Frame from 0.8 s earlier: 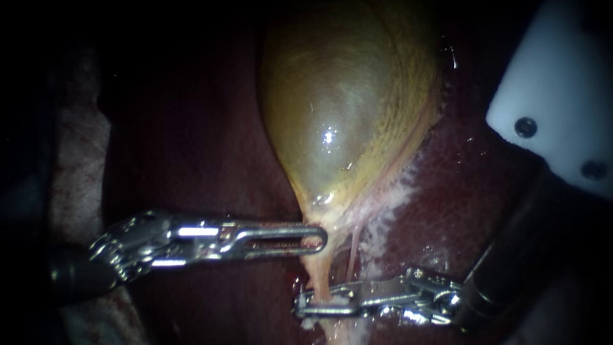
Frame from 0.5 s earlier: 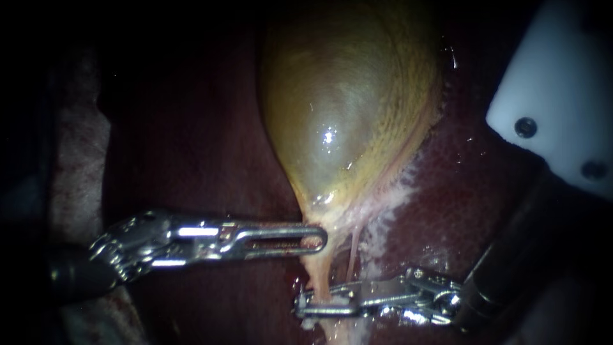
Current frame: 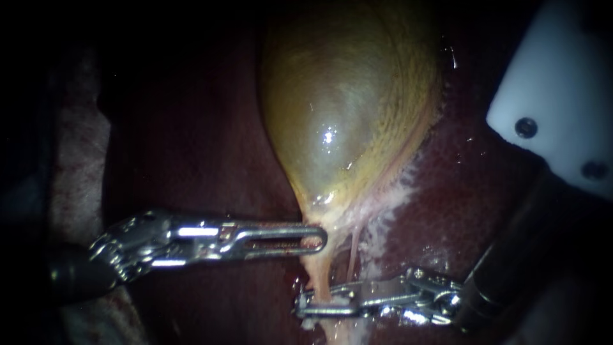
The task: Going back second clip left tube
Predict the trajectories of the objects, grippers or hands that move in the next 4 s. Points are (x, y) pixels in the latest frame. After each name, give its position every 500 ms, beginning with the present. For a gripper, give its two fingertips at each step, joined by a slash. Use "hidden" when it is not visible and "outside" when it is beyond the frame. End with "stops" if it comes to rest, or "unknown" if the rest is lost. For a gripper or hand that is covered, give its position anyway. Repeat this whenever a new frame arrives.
left gripper: (327, 234)/(325, 241) (327, 234)/(325, 241) (327, 234)/(325, 241) (327, 234)/(325, 241) (327, 234)/(325, 241) (327, 234)/(325, 241) (327, 234)/(325, 241) (333, 235)/(331, 243) (344, 238)/(342, 245)
right gripper: (298, 292)/(296, 312) (299, 290)/(298, 323) (301, 290)/(302, 329) (307, 287)/(312, 327) (331, 272)/(335, 314) (364, 256)/(370, 300) (393, 237)/(397, 285) (405, 228)/(409, 278) (407, 226)/(410, 277)

